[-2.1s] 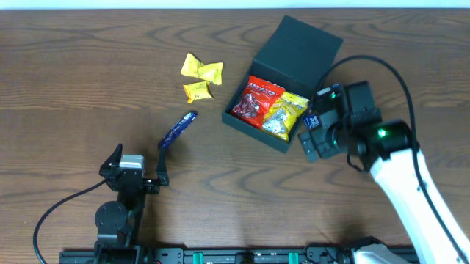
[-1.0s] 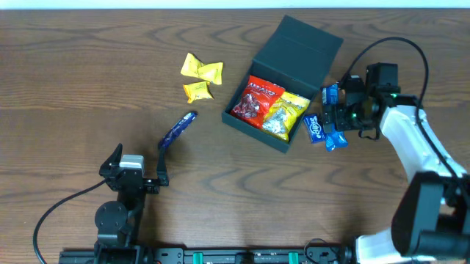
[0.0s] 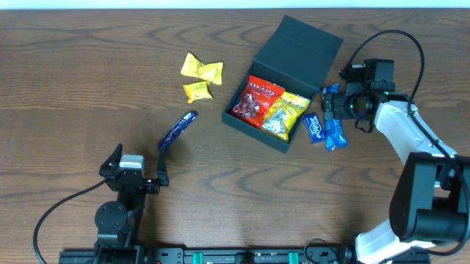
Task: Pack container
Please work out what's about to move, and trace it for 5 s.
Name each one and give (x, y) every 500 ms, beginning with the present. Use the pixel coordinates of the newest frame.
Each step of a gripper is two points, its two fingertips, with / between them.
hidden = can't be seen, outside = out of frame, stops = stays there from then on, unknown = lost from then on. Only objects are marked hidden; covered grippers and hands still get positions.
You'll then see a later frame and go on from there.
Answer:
long blue cookie pack: (333, 117) (333, 117) (333, 117) (335, 117) (336, 117) (336, 117) (335, 117) (330, 115) (318, 110) (306, 102) (293, 83)
robot's right gripper: (323, 104)/(352, 103) (320, 110)/(349, 108) (323, 108)/(346, 107) (324, 110)/(343, 110) (328, 109)/(340, 109) (329, 108)/(338, 108) (329, 109)/(336, 110) (332, 106)/(338, 106) (317, 99)/(322, 99) (298, 92)/(304, 90) (284, 76)/(289, 75)

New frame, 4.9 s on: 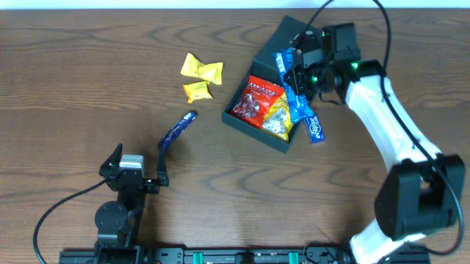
long blue cookie pack: (293, 85) (293, 80) (291, 88) (286, 89) stops
robot's right gripper: (285, 77)/(290, 76) (285, 78)/(290, 74) (283, 84)/(286, 80) (275, 86)/(277, 81) (274, 86)/(277, 80) (270, 70)/(281, 57) (302, 72)/(324, 76) (297, 99)/(315, 107) (291, 129)/(305, 139) (287, 137)/(298, 145) (293, 141)/(293, 141)

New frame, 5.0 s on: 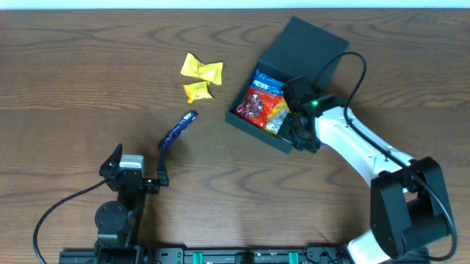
long blue cookie pack: (283, 89) (274, 90) (264, 91) stops
dark green box with lid: (287, 84) (276, 84) (264, 84) stops
red snack bag: (258, 106) (253, 111) (249, 117) stops
robot's right gripper: (293, 141)/(293, 141) (297, 133)/(297, 133) (293, 130)/(307, 130) (309, 120)/(327, 120) (323, 129)/(350, 128) (310, 139)/(340, 134) (307, 130)/(336, 125) (306, 129)/(332, 125) (306, 130)/(326, 127) (310, 129)/(322, 128) (310, 129)/(322, 128)

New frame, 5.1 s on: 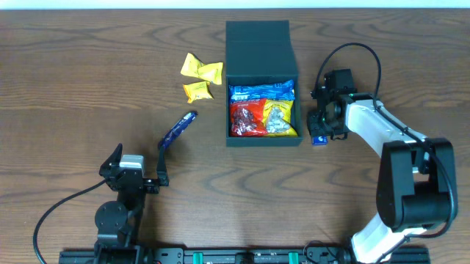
small blue gum pack: (318, 131) (320, 127) (317, 119) (302, 117) (291, 115) (289, 116) (287, 116) (285, 117) (283, 121) stops
robot's right gripper: (310, 128)/(322, 127) (312, 124)/(323, 124) (311, 116)/(323, 114) (291, 112)/(302, 111) (279, 108)/(290, 108) (275, 108)/(288, 107) (279, 113)/(291, 112) (276, 117)/(288, 116) (275, 118)/(288, 118) (277, 120)/(289, 120) (278, 118)/(294, 118)

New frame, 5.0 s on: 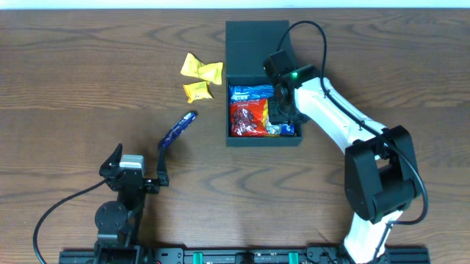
robot's left gripper: (123, 146)/(161, 148) (123, 146)/(161, 148) (123, 146)/(161, 148) (123, 146)/(161, 148) (123, 146)/(161, 148) (123, 146)/(161, 148) (123, 146)/(161, 148) (123, 146)/(161, 148) (123, 146)/(161, 148) (123, 146)/(161, 148) (107, 145)/(150, 145)
robot's right gripper: (278, 118)/(294, 118) (279, 108)/(279, 108) (277, 122)/(277, 122) (282, 120)/(282, 120) (277, 116)/(277, 116) (247, 104)/(282, 99) (282, 97)/(324, 82) (323, 127)/(367, 113) (306, 128)/(345, 114) (303, 154)/(338, 140) (303, 154)/(338, 140)

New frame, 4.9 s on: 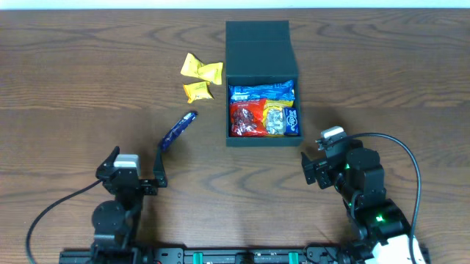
slim dark blue candy bar: (178, 131) (178, 131) (178, 131) (178, 131) (178, 131) (178, 131) (178, 130) (179, 124) (183, 109) (222, 79) (242, 73)
robot's left gripper: (117, 148)/(156, 148) (108, 112)/(152, 115) (167, 113)/(197, 116) (143, 128)/(176, 134) (155, 112)/(182, 128) (161, 122)/(184, 135) (172, 128)/(180, 133) (175, 130)/(177, 131) (175, 118)/(176, 118) (222, 78)/(223, 79) (236, 74)/(236, 75)

